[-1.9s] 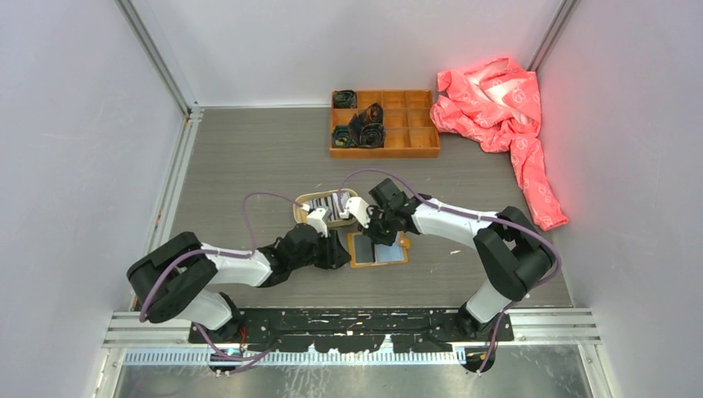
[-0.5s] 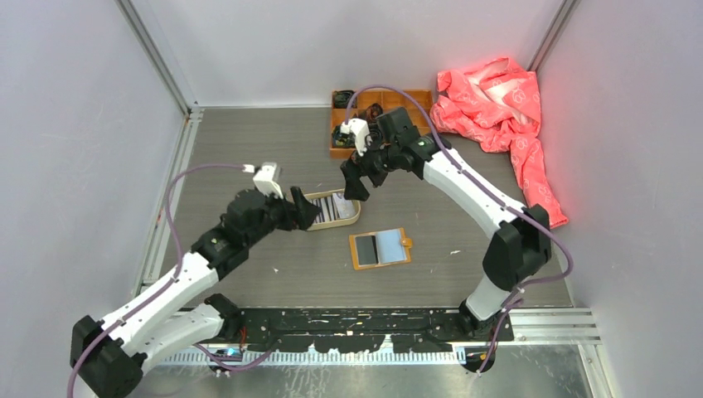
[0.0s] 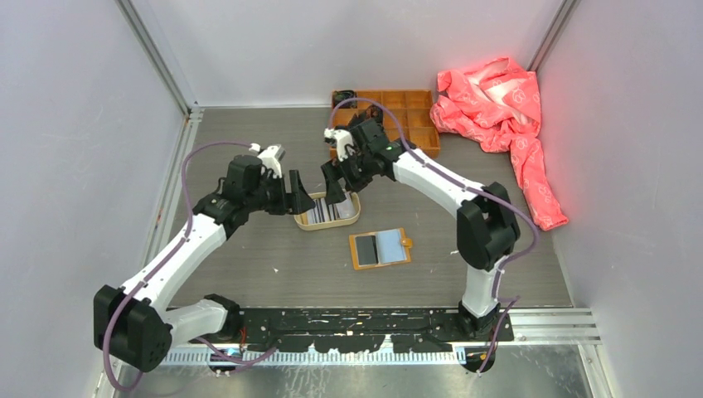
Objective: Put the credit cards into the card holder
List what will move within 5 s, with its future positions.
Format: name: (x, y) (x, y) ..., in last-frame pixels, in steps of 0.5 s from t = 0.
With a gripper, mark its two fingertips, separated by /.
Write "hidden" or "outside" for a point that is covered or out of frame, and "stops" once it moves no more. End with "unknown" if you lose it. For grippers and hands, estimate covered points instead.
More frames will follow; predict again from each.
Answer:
robot's left gripper: (294, 203)/(314, 204) (295, 204)/(310, 202) (306, 205)/(316, 199) (308, 205)/(323, 197) (312, 208)/(329, 201) (321, 206)/(332, 200) (328, 207)/(338, 199) (335, 209)/(345, 202) (335, 203)/(343, 196) (331, 208)/(339, 202) (326, 213)/(332, 209)
robot's right gripper: (327, 203)/(344, 190) (331, 208)/(346, 200) (339, 198)/(350, 193) stops

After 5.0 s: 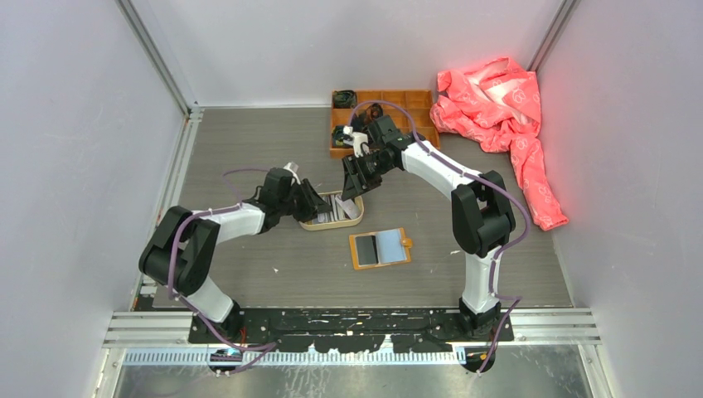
silver credit card: (319, 210) (316, 209) (315, 207) (312, 205) (316, 212) (329, 223) (341, 228) (341, 229) (341, 238) (341, 244) (341, 248)
robot's left gripper: (325, 213)/(331, 209) (321, 214)/(326, 210) (319, 213)/(320, 213) (312, 209)/(313, 209) (310, 210)/(311, 209) (331, 229)/(331, 229) (339, 230)/(340, 230) (336, 227)/(339, 233) (327, 226)/(335, 240) (331, 239)/(337, 249) (333, 243)/(336, 247)
robot's right gripper: (343, 199)/(353, 196) (343, 199)/(353, 196) (343, 200)/(352, 196) (343, 202)/(352, 198) (346, 202)/(354, 196) (358, 231)/(360, 213) (348, 241)/(347, 227) (344, 240)/(344, 240) (345, 252)/(345, 252) (346, 256)/(346, 256) (346, 259)/(346, 259)

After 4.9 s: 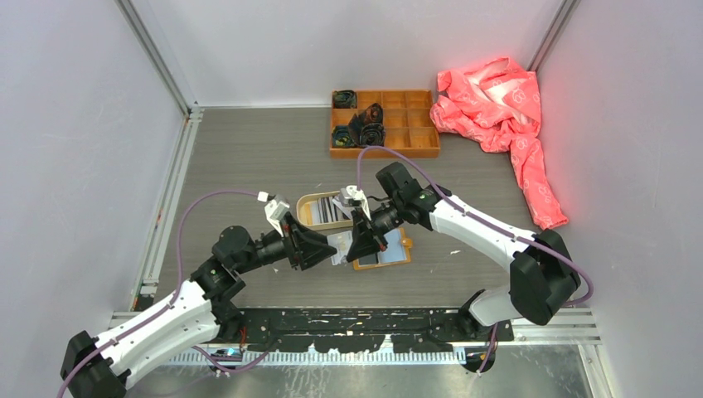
silver credit card: (341, 247) (343, 250) (341, 253) (345, 258) (351, 258) (360, 252) (362, 253) (362, 262) stops
orange card holder: (380, 248) (380, 248) (380, 248) (380, 248) (380, 249) (378, 250) (375, 255) (374, 259) stops
robot's left gripper: (332, 241)/(336, 249) (337, 245)/(337, 246) (331, 247)/(332, 248) (334, 253)/(334, 253) (342, 253)/(343, 253) (352, 243)/(353, 243) (355, 244)/(356, 244) (355, 259)/(355, 259) stops
robot's right gripper: (346, 259)/(346, 259) (348, 262)/(347, 261) (360, 261)/(354, 240) (393, 263)/(385, 231) (401, 262)/(393, 233) (403, 260)/(396, 233) (400, 265)/(390, 240) stops

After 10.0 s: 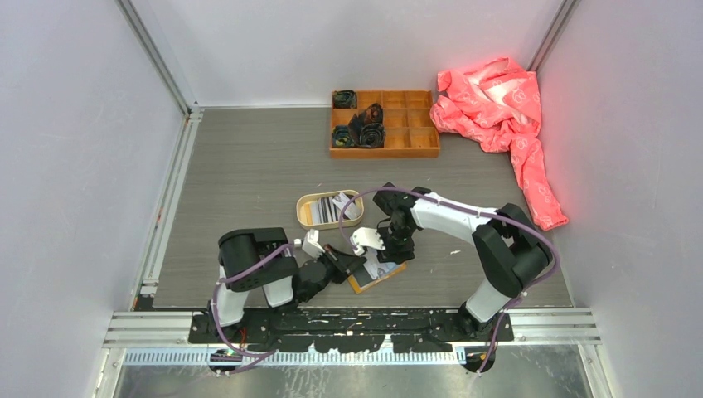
robot's left gripper: (365, 258)/(365, 257) (366, 258)/(366, 257) (367, 260)/(368, 259) (365, 260)/(368, 258) (366, 260)/(369, 258) (367, 260)/(370, 258) (362, 259)/(366, 256) (352, 249)/(358, 248) (338, 251)/(339, 251) (355, 265)/(356, 265) (363, 270)/(363, 270)
robot's right gripper: (398, 264)/(392, 251) (400, 279)/(392, 263) (394, 271)/(388, 257) (383, 277)/(381, 274) (367, 284)/(366, 283) (365, 275)/(365, 274) (375, 267)/(375, 266) (380, 255)/(378, 243) (385, 256)/(388, 247) (386, 247)/(391, 239) (385, 247)/(389, 240)

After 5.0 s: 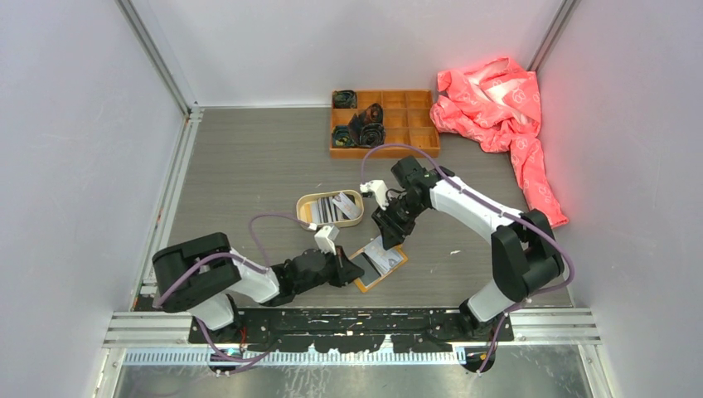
robot's left gripper: (363, 270)/(363, 270) (369, 263)/(370, 264) (368, 257)/(369, 257) (370, 251)/(371, 251) (362, 249)/(365, 249) (362, 264)/(366, 264) stops

